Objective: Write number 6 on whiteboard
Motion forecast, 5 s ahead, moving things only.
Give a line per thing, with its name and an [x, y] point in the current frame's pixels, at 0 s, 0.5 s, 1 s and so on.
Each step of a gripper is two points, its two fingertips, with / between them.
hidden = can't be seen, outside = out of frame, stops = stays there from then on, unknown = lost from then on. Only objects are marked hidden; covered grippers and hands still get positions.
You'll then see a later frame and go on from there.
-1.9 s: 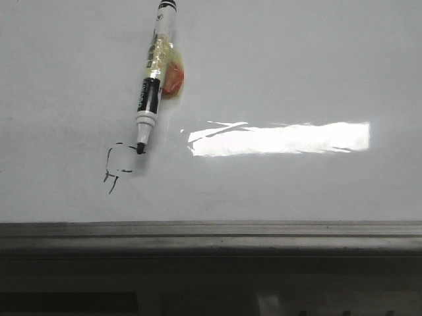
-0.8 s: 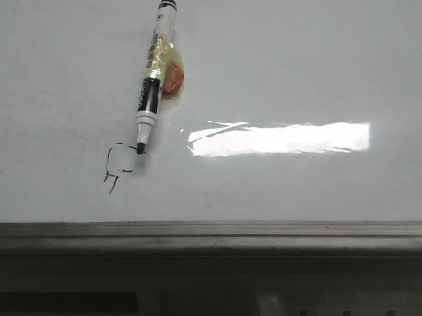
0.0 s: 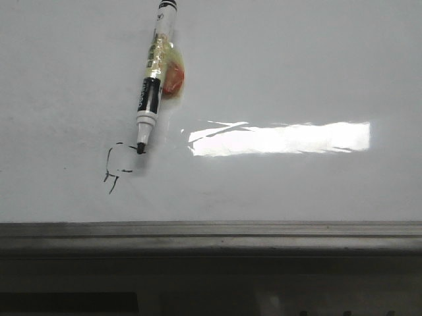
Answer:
black-and-white marker with taped red magnet: [157, 76] [157, 76] [157, 76] [157, 76] [157, 76] [158, 76] [117, 47] [103, 43] [120, 55] [133, 61] [144, 55]
left gripper: outside outside outside [89, 46]/[50, 54] [166, 83]/[118, 98] [175, 112]/[139, 124] [143, 68]/[120, 76] [138, 52]/[118, 61] [159, 89]/[138, 96] [175, 101]/[153, 108] [181, 82]/[160, 90]

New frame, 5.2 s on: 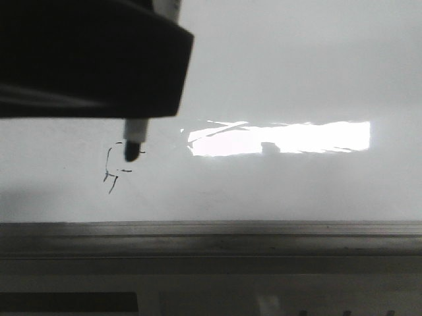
black-and-white marker with taped red magnet: [150, 53] [341, 13] [336, 6] [325, 9] [342, 17] hidden hidden [286, 11] [292, 15] [301, 23] [311, 31]

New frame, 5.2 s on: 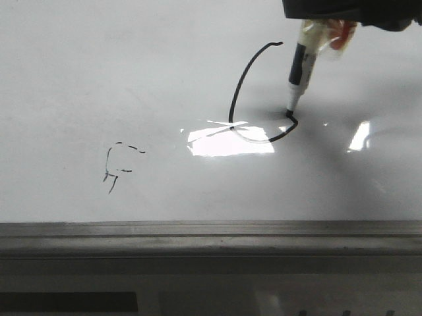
black-and-white marker with taped red magnet: [315, 34] [320, 36] [325, 38] [330, 39] [302, 43] [280, 47] [284, 44] [286, 39] [238, 38] [176, 42] [138, 48]
left gripper: outside outside outside [243, 86]/[191, 92] [283, 61]/[243, 69] [316, 43]/[284, 54] [322, 34]/[290, 44] [326, 21]/[294, 32] [252, 71]/[225, 77] [178, 101]/[156, 106] [148, 94]/[126, 102]

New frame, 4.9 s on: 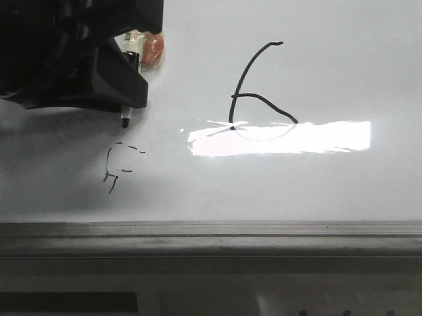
black-and-white marker with taped red magnet: [136, 47] [150, 52] [157, 54] [156, 52] [155, 47] stops
left gripper: [145, 95]/[124, 102] [160, 98]/[138, 105] [167, 100]/[145, 107] [165, 99]/[141, 106] [162, 97]/[133, 104] [183, 77]/[122, 95] outside outside outside outside outside

